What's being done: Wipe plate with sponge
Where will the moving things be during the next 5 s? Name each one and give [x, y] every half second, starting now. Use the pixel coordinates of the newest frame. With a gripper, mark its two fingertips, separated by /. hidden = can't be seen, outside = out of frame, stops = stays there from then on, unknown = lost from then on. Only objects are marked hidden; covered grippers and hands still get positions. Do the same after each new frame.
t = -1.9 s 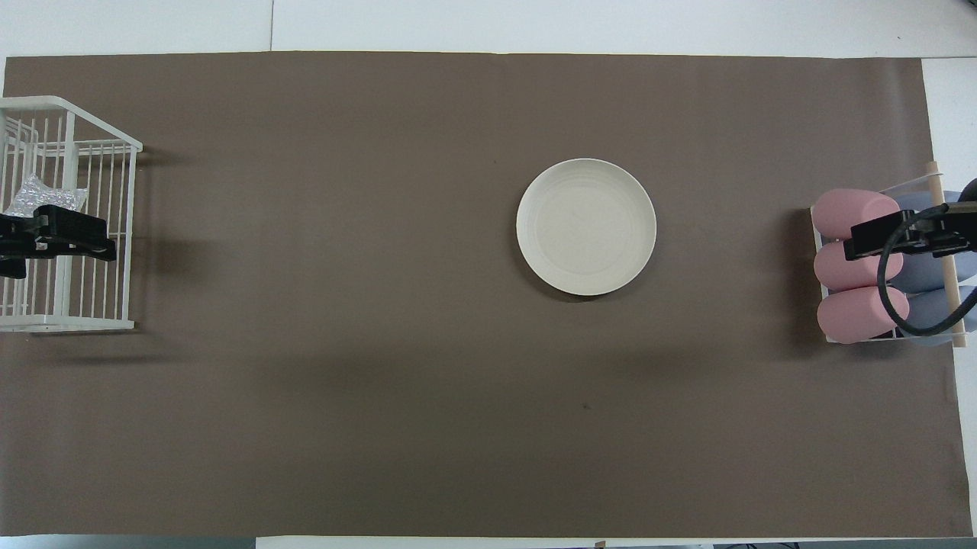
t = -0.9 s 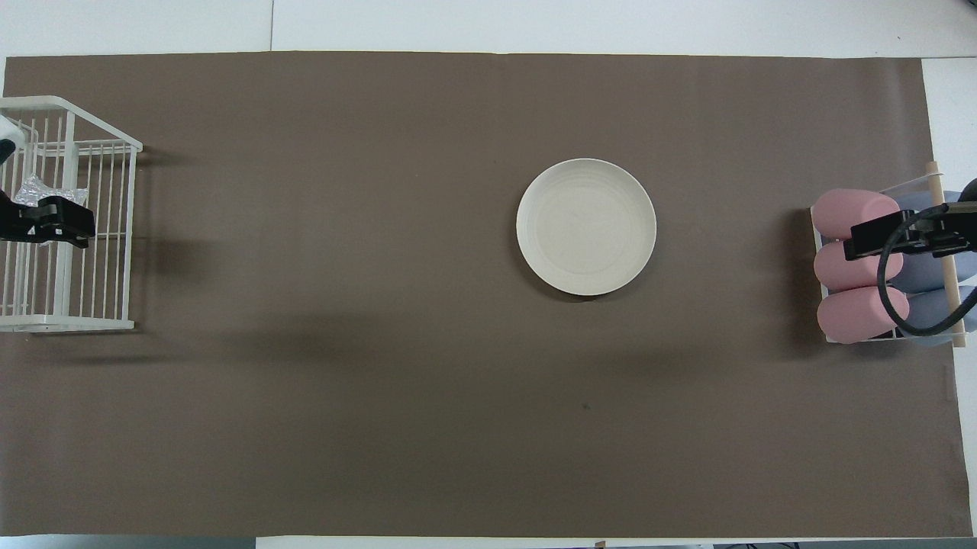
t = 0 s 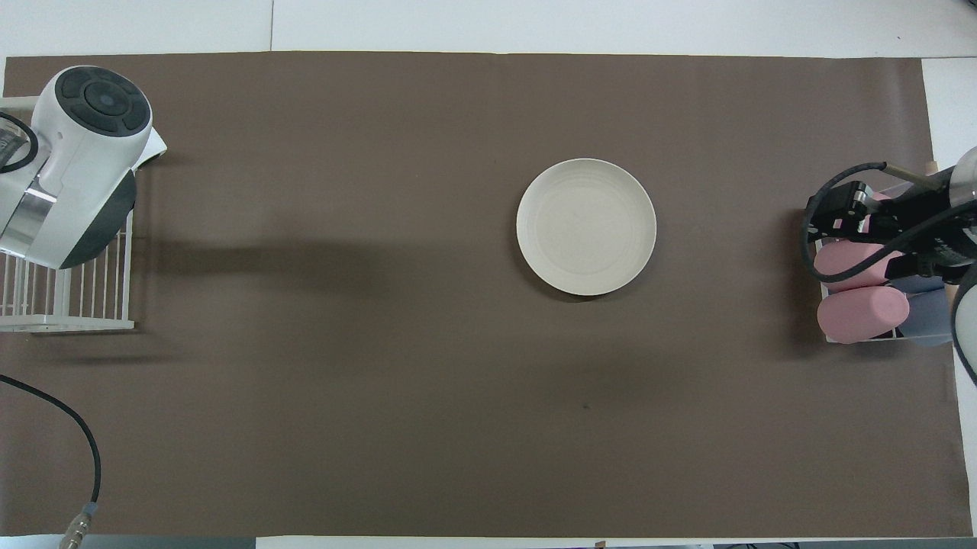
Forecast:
silver mesh sponge: hidden hidden [69, 229] [88, 219] [164, 231] [282, 282] [410, 317] [440, 333] [443, 337] stops
robot's left gripper: [93, 212]/[19, 200] [59, 208]/[55, 208] [48, 201]/[44, 201] [94, 206]/[91, 208] [110, 192]/[109, 195] [257, 278]/[257, 280] [376, 304]/[376, 306] [416, 331]/[416, 332] stops
robot's right gripper: [888, 266]/[807, 235] [800, 299]/[749, 228] [774, 311]/[740, 232] [766, 314]/[738, 233] [686, 319]/[670, 235] [633, 308]/[627, 223] [585, 328]/[582, 243] [533, 366]/[527, 283] [489, 367]/[483, 285] [466, 378]/[457, 298] [466, 376]/[458, 301]

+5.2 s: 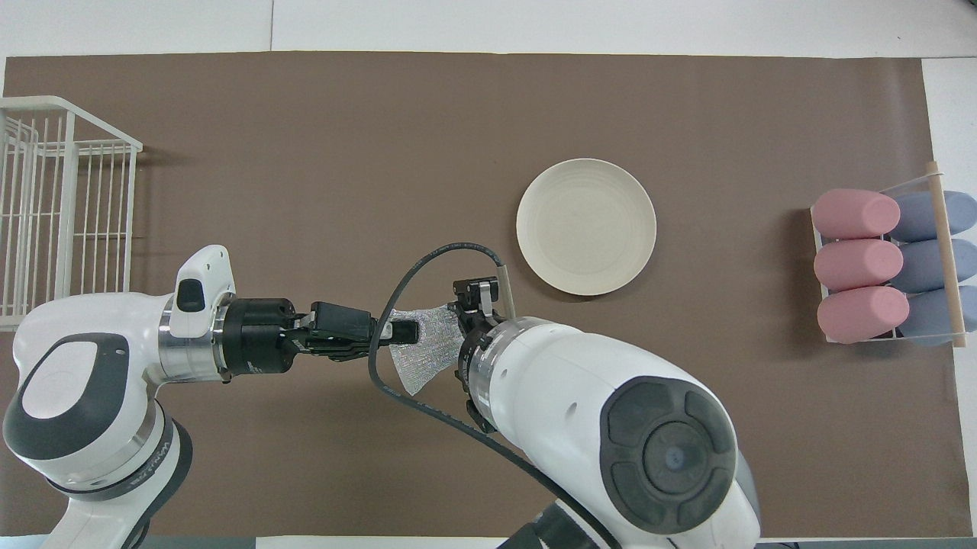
silver mesh sponge: [438, 342] [433, 343] [439, 337] [513, 279] [542, 251] [562, 241] [598, 230] [553, 250] [603, 233] [573, 246] [548, 253]
robot's left gripper: [415, 330]/[415, 331] [416, 331]/[416, 332] [414, 331]/[414, 340] [388, 329]/[384, 351] [350, 325]/[328, 341] [300, 321]/[261, 332] [279, 316]/[233, 327] [265, 305]/[216, 315] [262, 299]/[213, 309] [253, 294]/[205, 306] [252, 293]/[204, 305]
robot's right gripper: [465, 369]/[458, 307] [461, 339]/[459, 330] [465, 335]/[464, 328] [554, 268]/[553, 262] [552, 236]/[551, 232] [575, 233]/[573, 229] [620, 217]/[618, 214] [553, 244]/[551, 240] [616, 219]/[614, 215] [596, 228]/[594, 224] [569, 240]/[567, 236]

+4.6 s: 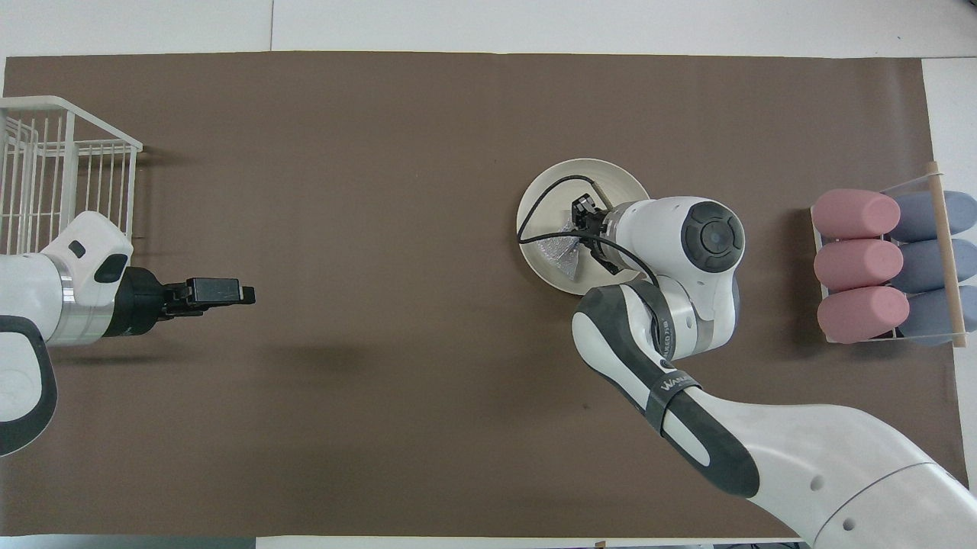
silver mesh sponge: [562, 250] [544, 255] [545, 265] [549, 278] [520, 313] [436, 343] [432, 331] [432, 331] [433, 331] [431, 310] [359, 313]
robot's left gripper: [252, 294]/[204, 306] [252, 293]/[204, 305] [279, 283]/[230, 300] [289, 279]/[241, 299] [336, 253]/[299, 286] [373, 252]/[349, 289] [399, 296]/[376, 319] [423, 309]/[406, 323] [425, 316]/[424, 317] [411, 306]/[410, 307] [341, 290]/[340, 291]
robot's right gripper: [577, 236]/[575, 232] [559, 246]/[557, 242] [551, 249]/[549, 245] [569, 266]/[567, 260] [567, 309]/[565, 303] [469, 334]/[468, 328] [469, 320]/[468, 313] [469, 320]/[468, 313] [470, 320]/[469, 313] [501, 329]/[486, 278] [613, 298]/[562, 234]

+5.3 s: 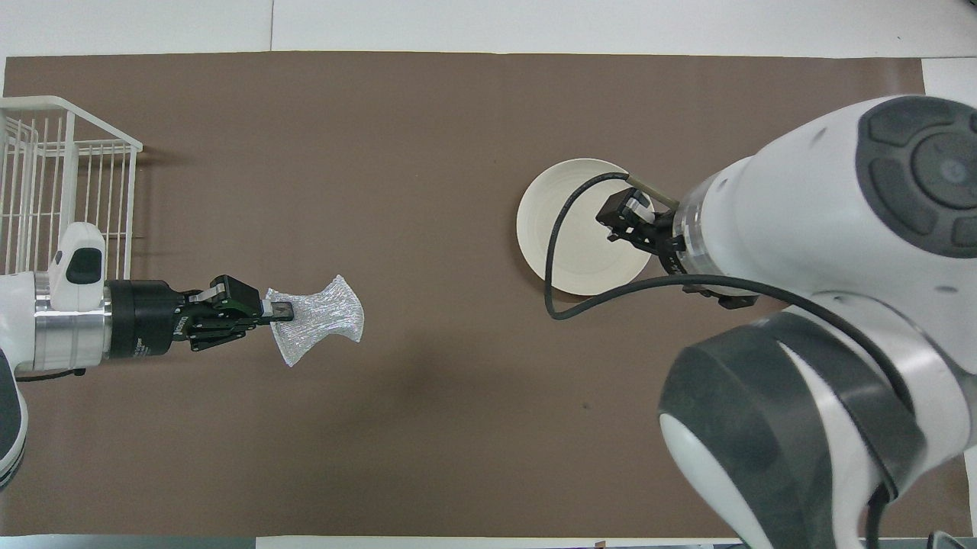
silver mesh sponge: [314, 317] [242, 324] [132, 307] [39, 292] hidden hidden hidden hidden hidden [37, 233] [37, 233]
robot's left gripper: [290, 310]/[289, 311] [224, 319]/[222, 320] [126, 295]/[123, 296] [33, 276]/[29, 276] outside [30, 233]/[27, 233] [57, 234]/[54, 234] [86, 231]/[35, 232] [110, 229]/[30, 234] [121, 204]/[38, 220] [103, 211]/[17, 233]
robot's right gripper: [689, 279]/[620, 233] [794, 239]/[713, 223] [842, 245]/[758, 244] [896, 236]/[812, 238] [917, 227]/[833, 231] [937, 228]/[853, 232] stops

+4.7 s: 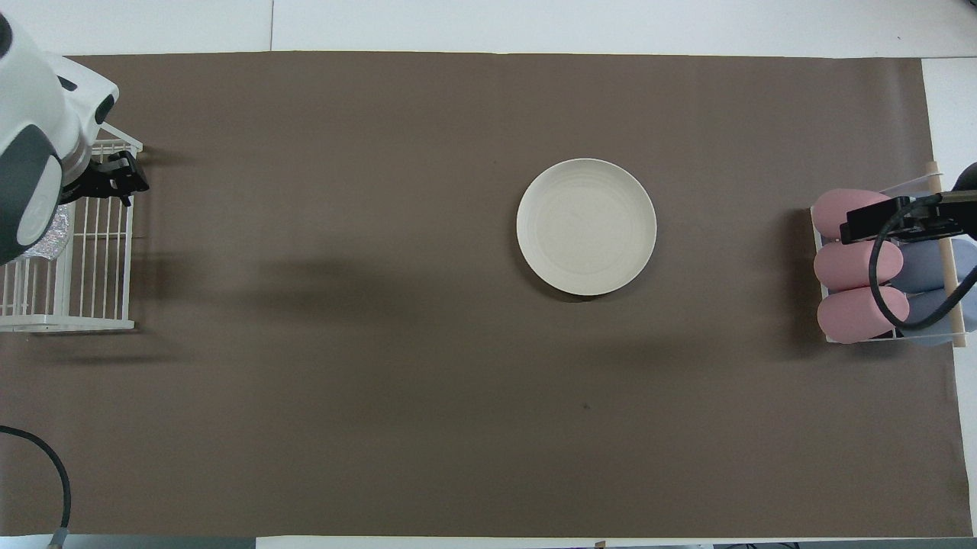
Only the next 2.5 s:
robot's left gripper: [123, 200]/[39, 219] [95, 227]/[8, 253] [134, 270]/[54, 293] [127, 252]/[47, 275] stops

